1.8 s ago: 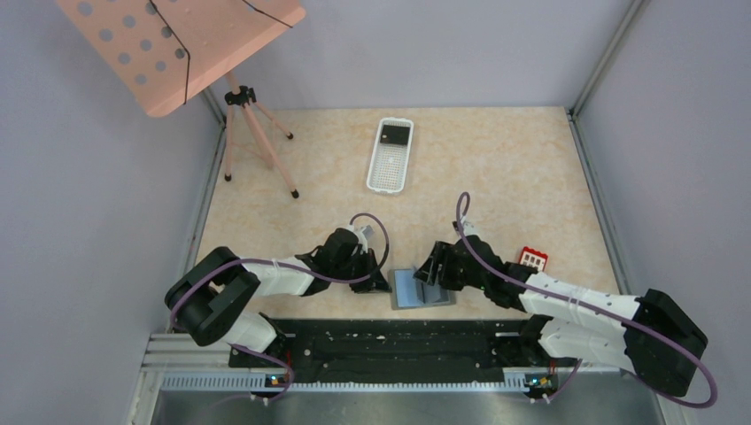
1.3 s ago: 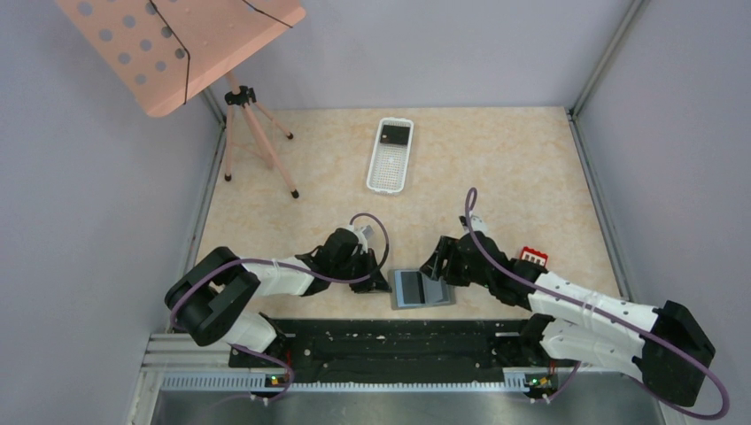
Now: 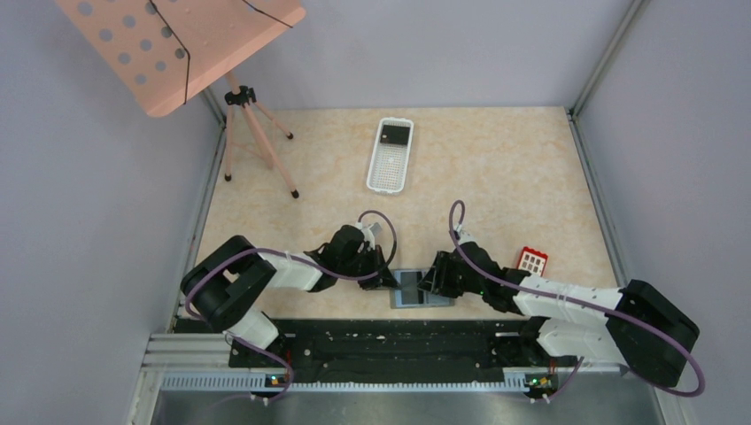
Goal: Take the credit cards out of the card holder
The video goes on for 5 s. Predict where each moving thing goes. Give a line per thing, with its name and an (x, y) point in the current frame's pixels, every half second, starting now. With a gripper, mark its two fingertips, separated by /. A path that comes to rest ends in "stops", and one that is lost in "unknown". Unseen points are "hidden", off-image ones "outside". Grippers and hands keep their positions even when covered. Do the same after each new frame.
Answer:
dark card with stripe: (412, 288) (413, 288) (414, 288) (414, 288) (421, 278) (432, 263) (438, 245) (438, 244) (437, 246) (427, 249) (421, 226)
robot's left gripper: (400, 287)/(400, 287) (401, 286)/(401, 286) (402, 287)/(402, 287) (402, 287)/(402, 287) (404, 285)/(404, 285) (403, 274)/(407, 274) (407, 227)/(412, 231) (411, 238)/(418, 255) (419, 246)/(425, 262) (423, 253)/(423, 253) (412, 228)/(412, 228)
robot's right gripper: (418, 285)/(426, 286) (416, 284)/(423, 285) (421, 284)/(425, 285) (422, 285)/(422, 285) (432, 282)/(432, 282) (442, 274)/(442, 274) (448, 239)/(448, 239) (446, 243)/(446, 243) (443, 246)/(443, 246) (442, 245)/(442, 245) (454, 234)/(460, 242)

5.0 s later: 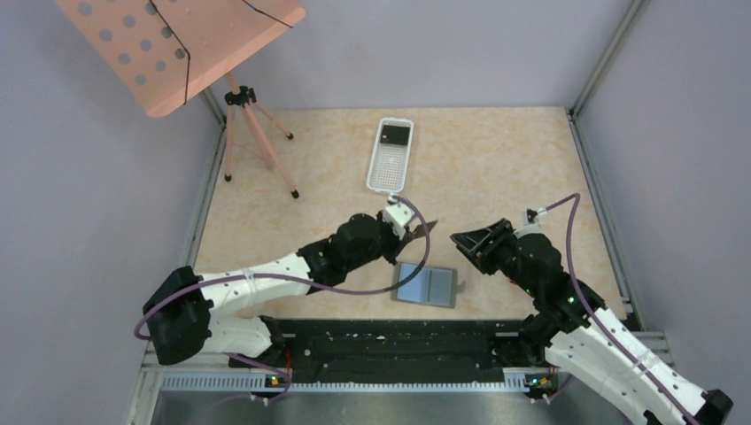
dark card with stripe: (424, 229) (385, 183) (383, 157) (385, 142) (383, 140) (386, 149) (389, 154) (391, 150) (392, 149) (390, 148) (387, 143)
robot's left gripper: (413, 235)/(413, 235) (379, 188)/(379, 188) (372, 161)/(372, 161) (377, 143)/(377, 143) (375, 142)/(375, 142) (380, 153)/(380, 153) (380, 157)/(380, 157) (382, 153)/(382, 153) (382, 152)/(382, 152) stops
robot's right gripper: (453, 235)/(458, 243) (450, 253)/(461, 253) (441, 269)/(455, 265) (438, 262)/(457, 259) (430, 256)/(450, 255) (428, 254)/(447, 254) stops

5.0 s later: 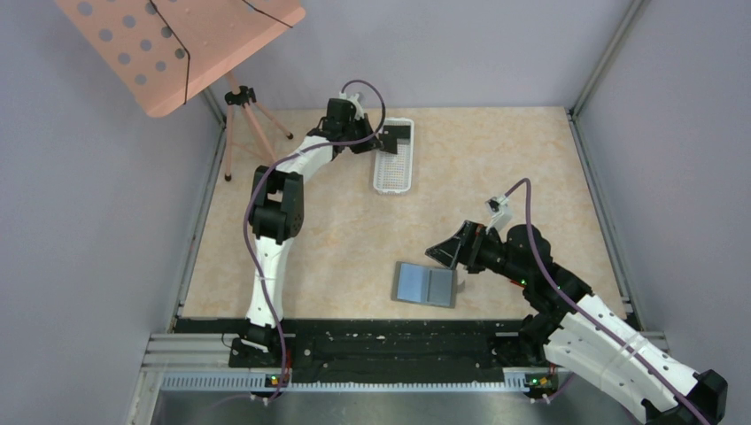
dark card with stripe: (387, 143) (389, 143) (389, 123) (392, 128) stops
robot's left gripper: (381, 147)/(381, 147) (381, 148)/(381, 148) (383, 122)/(383, 122) (383, 134)/(383, 134) (384, 130)/(386, 129) (383, 125)/(388, 122) (382, 124)/(388, 120) (381, 122)/(389, 119) (381, 122)/(391, 118) (384, 125)/(394, 121) (379, 121)/(393, 117)

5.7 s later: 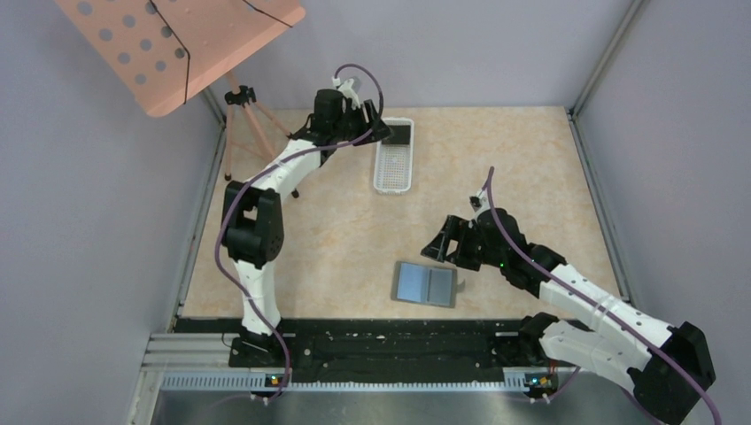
robot's left gripper: (378, 136)/(391, 132) (388, 220)/(401, 221) (397, 274)/(409, 277) (406, 279)/(414, 281) (402, 293)/(408, 294) stops
robot's right gripper: (423, 251)/(445, 257) (441, 267)/(459, 274) (449, 281)/(464, 288) (444, 280)/(452, 285) (446, 284)/(454, 289) (446, 288)/(453, 292) (446, 289)/(446, 289) (451, 284)/(451, 284) (449, 278)/(452, 279) (442, 276)/(448, 278) (435, 275)/(446, 279)

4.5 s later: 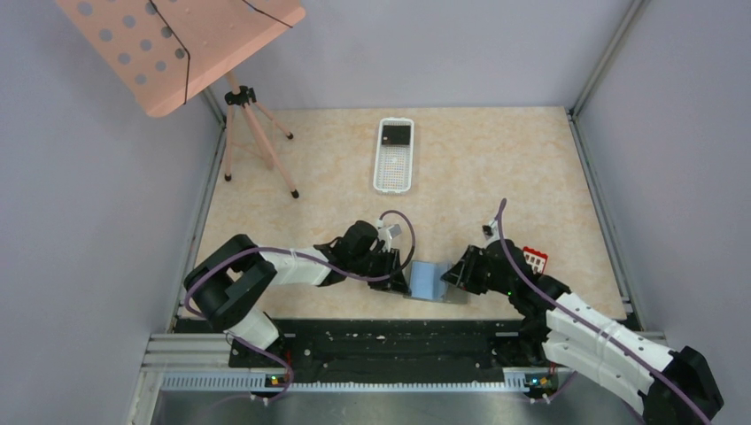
robot's left gripper: (406, 293)/(411, 293) (408, 293)/(412, 293) (409, 292)/(413, 292) (410, 288)/(414, 288) (415, 283)/(418, 283) (419, 284)/(420, 284) (414, 289)/(415, 289) stops

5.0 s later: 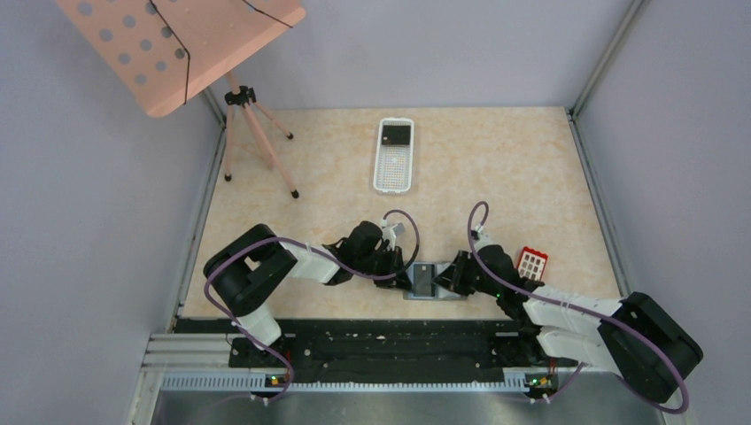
black card with chip: (425, 279) (428, 279) (437, 277) (438, 277) (441, 271) (436, 272) (426, 290) (425, 295) (424, 297) stops
robot's left gripper: (414, 290)/(414, 290) (413, 290)/(414, 290) (413, 290)/(414, 290) (414, 290)/(414, 290) (413, 289)/(414, 289) (420, 249)/(424, 251) (408, 268)/(412, 271) (411, 278)/(414, 280) stops
robot's right gripper: (433, 279)/(434, 280) (440, 278)/(440, 278) (445, 275)/(445, 275) (438, 277)/(440, 278) (448, 266)/(448, 266) (440, 272)/(440, 272) (430, 291)/(430, 291) stops

